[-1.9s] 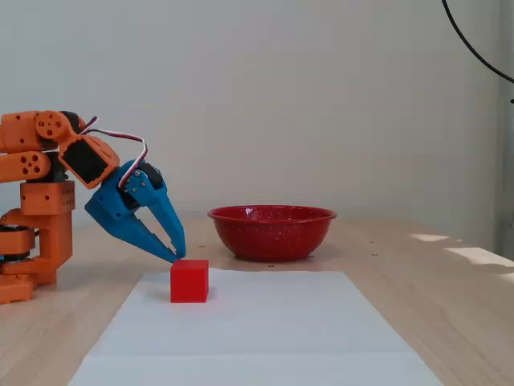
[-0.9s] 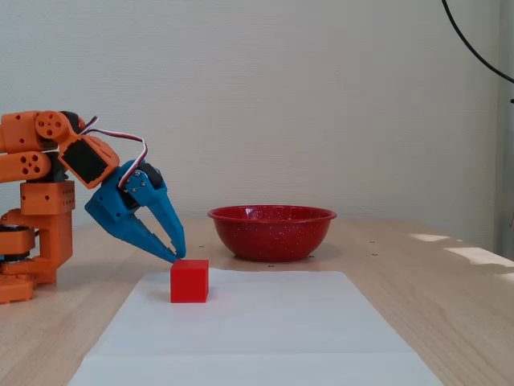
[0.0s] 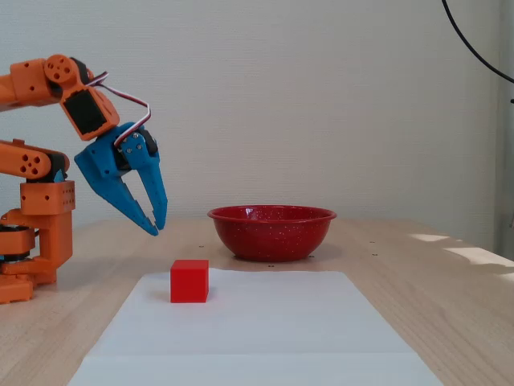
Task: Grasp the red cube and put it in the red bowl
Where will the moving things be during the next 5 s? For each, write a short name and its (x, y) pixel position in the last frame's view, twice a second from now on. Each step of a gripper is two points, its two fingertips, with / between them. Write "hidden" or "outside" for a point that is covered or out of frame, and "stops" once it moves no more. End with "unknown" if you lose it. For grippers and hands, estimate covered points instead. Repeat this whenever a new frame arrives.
red cube: (190, 281) (190, 281) (190, 281) (190, 281) (190, 281) (190, 281) (190, 281) (189, 281) (185, 281) (169, 280) (173, 250)
blue robot gripper: (156, 235)/(161, 229) (147, 214)/(158, 209) (134, 216)/(192, 214) (140, 235)/(219, 227) (146, 254)/(245, 241) (141, 271)/(245, 257) (144, 287)/(244, 274) (141, 294)/(231, 288) (143, 293)/(213, 294) (142, 293)/(192, 296) (155, 263)/(193, 267)

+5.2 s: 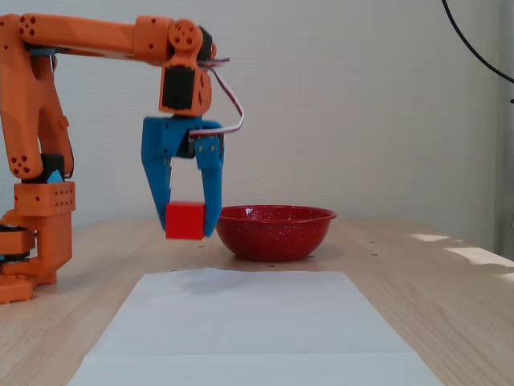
red cube: (186, 220) (224, 146) (253, 136) hidden hidden hidden hidden hidden hidden hidden hidden
blue robot gripper: (168, 234)/(207, 236) (209, 162)/(244, 155) (241, 153)/(270, 140) (250, 158)/(272, 145) (249, 150)/(263, 141) (248, 142)/(254, 137) (227, 166)/(231, 160) (201, 197)/(205, 190) (193, 224)/(197, 217) (185, 251)/(189, 244) (179, 264)/(183, 257)

